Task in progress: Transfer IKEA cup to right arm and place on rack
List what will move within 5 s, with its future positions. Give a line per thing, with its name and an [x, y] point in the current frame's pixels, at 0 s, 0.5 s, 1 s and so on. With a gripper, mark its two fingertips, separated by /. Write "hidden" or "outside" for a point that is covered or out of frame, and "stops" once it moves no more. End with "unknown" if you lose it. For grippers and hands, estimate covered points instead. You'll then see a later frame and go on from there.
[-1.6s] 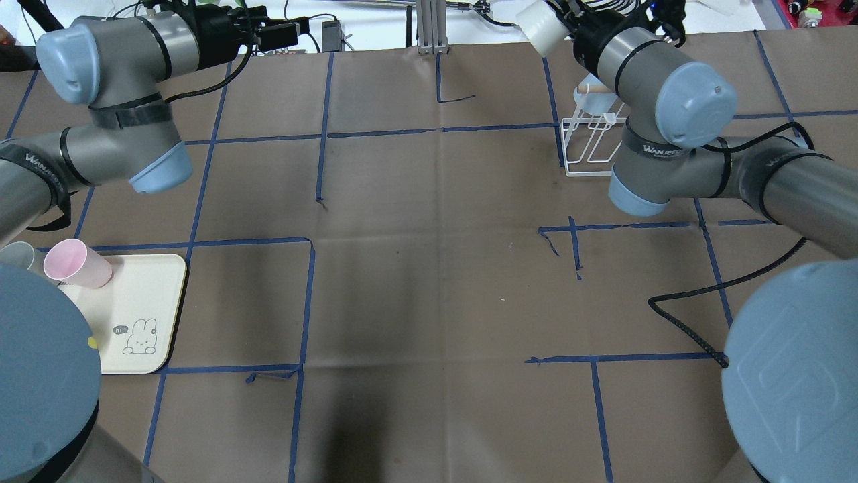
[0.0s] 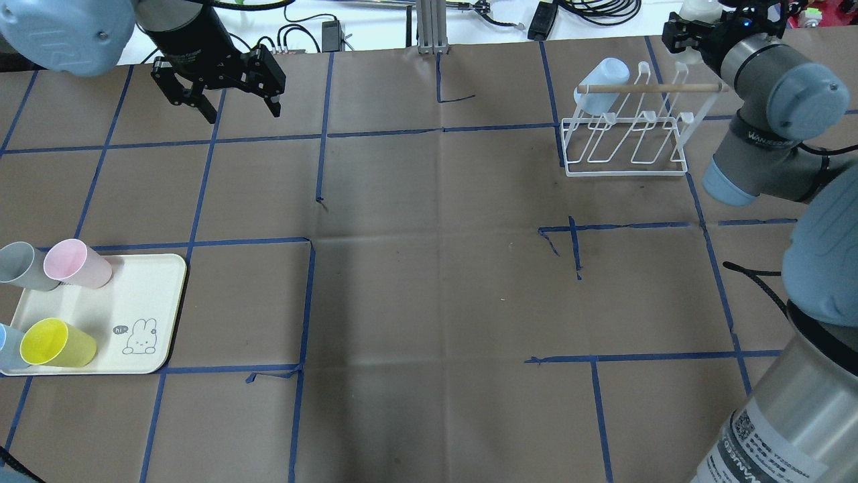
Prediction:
white cup: [693, 32] [686, 49] [678, 66] [671, 83] [670, 85] [670, 85] [670, 85] [670, 85] hidden hidden hidden
robot's left gripper: [217, 120]/[275, 114] [216, 155]/[277, 150] [222, 152]/[286, 151] [206, 146]/[271, 147] stops
robot's right gripper: [674, 17]/[712, 12] [675, 27]/[712, 22] [671, 37]/[707, 33] [667, 41]/[709, 37] [669, 29]/[721, 24] outside outside [623, 76]/[676, 83] [603, 157]/[663, 155] [593, 142]/[660, 141] [579, 139]/[648, 136]

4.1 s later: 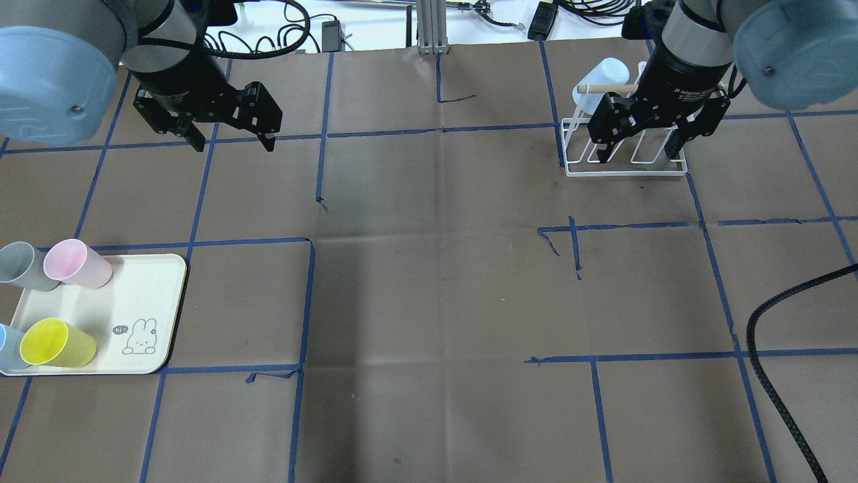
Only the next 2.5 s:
robot's right gripper: [602, 159]/[664, 156] [588, 138]/[657, 137] stops

